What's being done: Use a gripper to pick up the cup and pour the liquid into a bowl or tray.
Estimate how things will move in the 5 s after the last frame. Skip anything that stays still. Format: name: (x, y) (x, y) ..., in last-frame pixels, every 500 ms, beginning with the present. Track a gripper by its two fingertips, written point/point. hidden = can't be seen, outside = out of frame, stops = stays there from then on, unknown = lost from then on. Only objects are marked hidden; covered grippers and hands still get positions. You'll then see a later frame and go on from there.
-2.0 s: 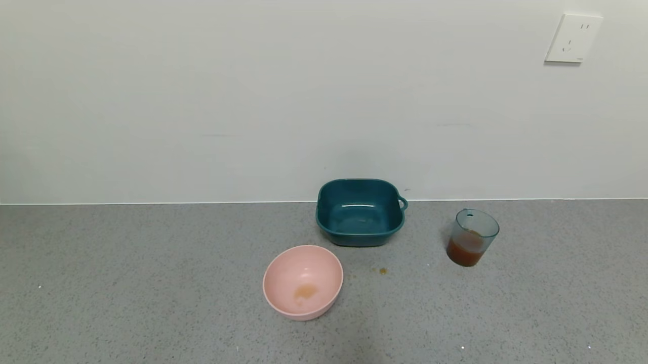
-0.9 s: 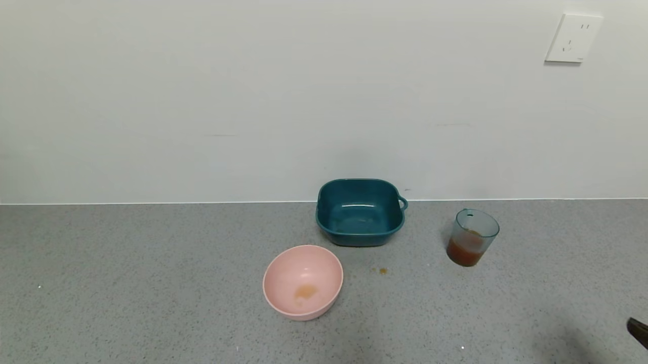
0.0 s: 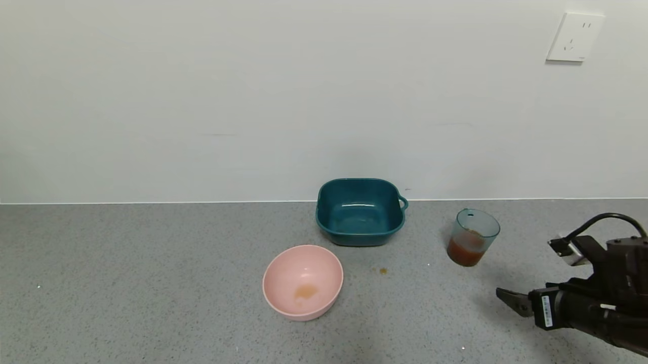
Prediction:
translucent blue cup: (472, 238) (472, 238) (472, 238) (472, 238) (472, 238) (472, 237) (476, 229) (483, 211) (490, 193) (480, 174) (450, 155)
robot's right gripper: (500, 292)/(547, 286) (469, 276)/(511, 271) (464, 261)/(505, 257) (455, 243)/(495, 240) (453, 241)/(491, 240) (453, 245)/(491, 244) (454, 244)/(482, 242) (455, 239)/(484, 236) (464, 220)/(495, 217) (460, 179)/(494, 174) (429, 157)/(464, 148)

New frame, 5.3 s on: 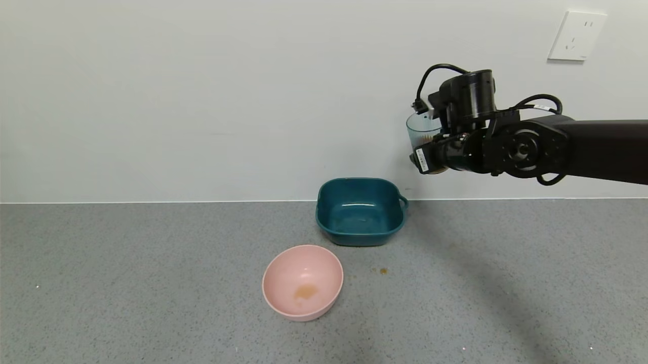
translucent blue cup: (429, 143) (418, 157) (409, 168) (406, 166) (401, 155) (396, 147) (392, 146) (388, 147) (386, 147) (389, 141) (401, 129)
robot's right gripper: (415, 157)/(447, 146) (401, 172)/(428, 154) (406, 179)/(428, 157) (413, 172)/(431, 146) (415, 164)/(428, 135) (419, 158)/(426, 127) (415, 151)/(417, 119) (409, 151)/(405, 120) (405, 150)/(398, 119) (408, 147)/(401, 116) (408, 142)/(408, 110)

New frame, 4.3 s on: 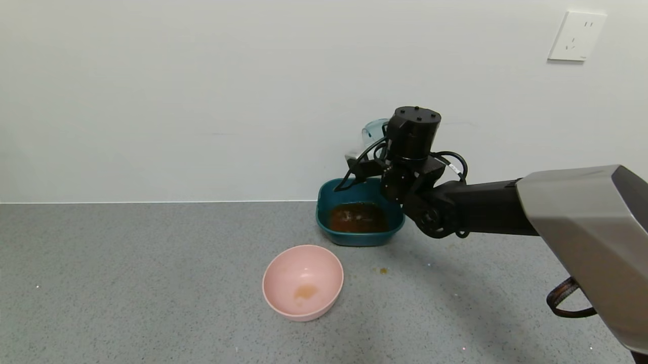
translucent blue cup: (385, 146) (397, 133) (409, 121) (430, 110) (463, 102) (497, 110) (529, 138) (547, 165) (539, 185) (524, 205) (510, 222)
robot's right gripper: (406, 147)/(400, 116) (409, 143)/(405, 112) (416, 138)/(424, 105) (436, 134)/(459, 104) (449, 125)/(487, 102) (479, 134)/(517, 121) (517, 151)/(555, 144) (520, 178)/(556, 174) (512, 197)/(547, 193) (499, 218)/(531, 214) (487, 236)/(517, 232)

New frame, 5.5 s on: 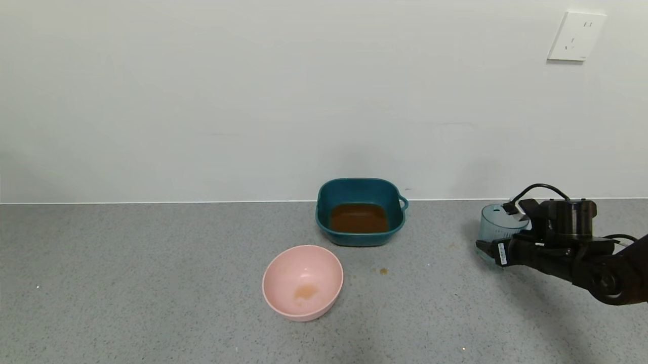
robot's right gripper: (483, 245)/(512, 240) (482, 247)/(511, 242) (481, 249)/(512, 243) (477, 249)/(512, 241) (482, 260)/(519, 251) (493, 252)/(534, 243) (523, 257)/(573, 247) (593, 297)/outside outside outside outside

